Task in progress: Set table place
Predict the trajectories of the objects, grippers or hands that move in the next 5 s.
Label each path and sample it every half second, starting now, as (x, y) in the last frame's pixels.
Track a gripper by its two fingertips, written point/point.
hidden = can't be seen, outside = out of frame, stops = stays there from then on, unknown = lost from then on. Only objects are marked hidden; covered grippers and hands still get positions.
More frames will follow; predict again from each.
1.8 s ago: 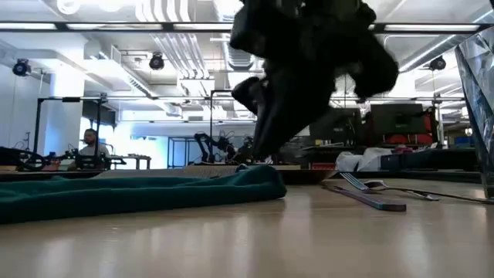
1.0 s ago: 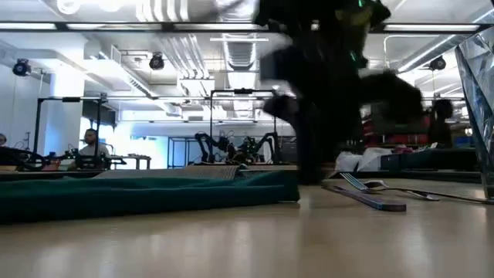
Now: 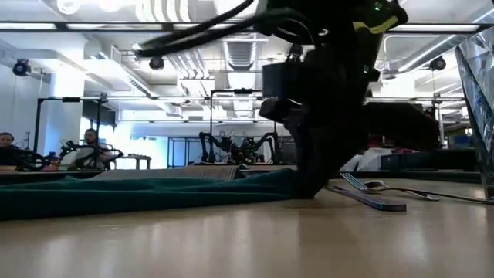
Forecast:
dark green cloth napkin: (140, 194) (137, 195) (136, 196) (136, 196) (136, 196) (138, 196) (138, 177) (131, 151) (129, 149) stops
left gripper: outside outside outside (45, 134)/(52, 128) (50, 180)/(63, 161) (60, 219)/(74, 196) (90, 165)/(98, 155) (127, 96)/(132, 92) (130, 97)/(135, 92) (132, 96)/(138, 91) (135, 95)/(141, 91)
right gripper: (309, 198)/(301, 194) (311, 175)/(304, 173) (297, 167)/(291, 164) (297, 159)/(291, 156) (318, 164)/(311, 161) (332, 170)/(325, 167) (338, 167)/(332, 164) (341, 178)/(336, 173) (319, 184)/(314, 177) (302, 184)/(298, 177) (310, 180)/(306, 173)

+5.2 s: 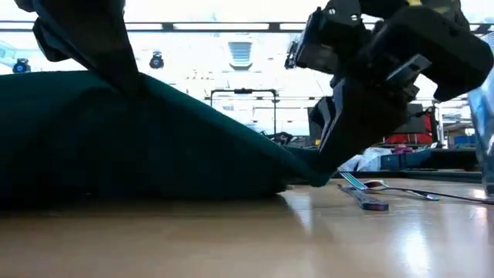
dark green cloth napkin: (131, 147) (136, 145) (135, 145) (132, 146) (130, 147) (132, 147) (137, 150) (141, 155) (149, 175) (161, 202) (166, 205)
iridescent table knife: (364, 199) (364, 199) (364, 199) (364, 199) (364, 199) (364, 199) (378, 198) (387, 197) stops
left gripper: (136, 97)/(141, 92) (141, 98)/(147, 93) (141, 96)/(147, 91) (146, 98)/(152, 94) (147, 98)/(152, 93) (143, 97)/(149, 92) (136, 96)/(142, 91) (129, 96)/(135, 92) (124, 97)/(132, 92) (123, 83)/(133, 78) (123, 63)/(134, 57)
right gripper: (319, 176)/(314, 169) (342, 147)/(333, 144) (372, 115)/(354, 120) (355, 183)/(343, 181) (309, 189)/(303, 182) (304, 193)/(299, 184) (338, 189)/(332, 180) (347, 166)/(341, 159) (348, 150)/(341, 142) (368, 140)/(348, 129) (354, 138)/(316, 123)

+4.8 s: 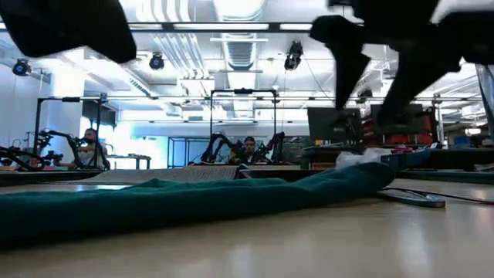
dark green cloth napkin: (166, 205) (166, 205) (166, 206) (174, 212) (179, 216) (181, 217) (185, 218) (180, 214) (173, 208) stops
left gripper: (123, 63)/(134, 57) outside outside outside outside outside (2, 147)/(12, 141) (22, 126)/(31, 121) (47, 101)/(55, 96) (58, 54)/(66, 50) outside
right gripper: (381, 127)/(340, 110) (314, 154)/(282, 143) (247, 182)/(224, 175) (260, 163)/(234, 160) (292, 172)/(263, 171) (289, 180)/(268, 179) (278, 163)/(268, 160) (283, 151)/(270, 152) (292, 140)/(271, 147) (308, 113)/(273, 129) (335, 96)/(284, 109)

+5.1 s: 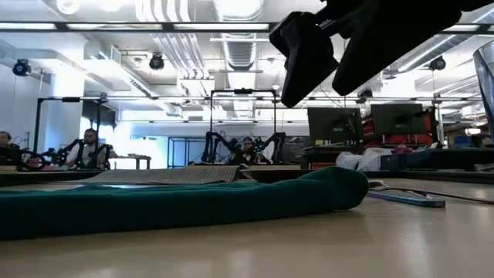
dark green cloth napkin: (170, 206) (170, 206) (169, 206) (168, 206) (200, 199) (171, 162) (159, 165) (156, 180) (154, 189) (152, 191) (148, 194)
right gripper: (341, 95)/(288, 107) (331, 160)/(287, 155) (325, 184)/(290, 177) (323, 193)/(300, 184) (395, 195)/(382, 187) (356, 153)/(346, 145) (322, 152)/(314, 146) (298, 164)/(291, 159) (285, 160)/(280, 157) (295, 182)/(288, 178) (274, 159)/(267, 155)

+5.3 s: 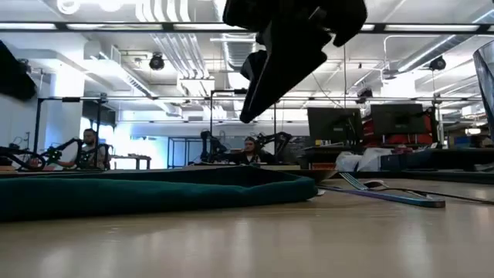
dark green cloth napkin: (147, 193) (140, 192) (140, 192) (138, 193) (136, 194) (136, 194) (136, 194) (137, 194) (141, 194) (146, 194) (153, 194)
left gripper: (25, 100)/(34, 94) (97, 185)/(103, 180) (97, 184)/(102, 179) (96, 183)/(101, 178) (93, 181)/(99, 176) (92, 180)/(98, 175) (91, 180)/(96, 175) (89, 179)/(95, 175) (87, 180)/(93, 176) (85, 181)/(91, 177) outside
right gripper: (247, 123)/(242, 119) (241, 175)/(235, 171) (237, 161)/(232, 157) (237, 154)/(232, 151) (254, 175)/(248, 171) (231, 180)/(225, 176) (224, 170)/(218, 167) (224, 161)/(219, 158) (242, 166)/(237, 163) (260, 171)/(255, 168) (266, 165)/(261, 162)

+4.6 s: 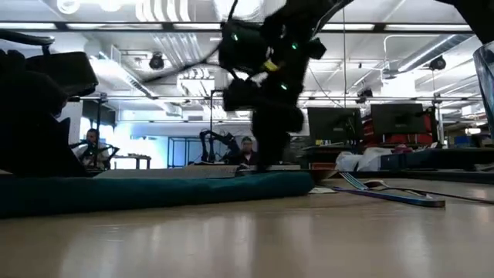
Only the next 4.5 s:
dark green cloth napkin: (147, 194) (154, 194) (162, 193) (170, 193) (170, 193) (170, 193) (165, 187) (156, 177) (159, 170) (165, 173)
left gripper: (85, 181)/(90, 177) outside outside outside (98, 180)/(106, 175) (95, 183)/(102, 178) (98, 184)/(104, 180) (107, 183)/(113, 178) (161, 183)/(167, 179) (124, 182)/(132, 177)
right gripper: (264, 172)/(259, 169) (267, 163)/(262, 160) (270, 154)/(265, 151) (273, 144)/(269, 141) (306, 168)/(298, 164) (303, 181)/(295, 176) (275, 158)/(269, 152) (246, 116)/(240, 109) (220, 94)/(216, 88) (227, 103)/(222, 97)

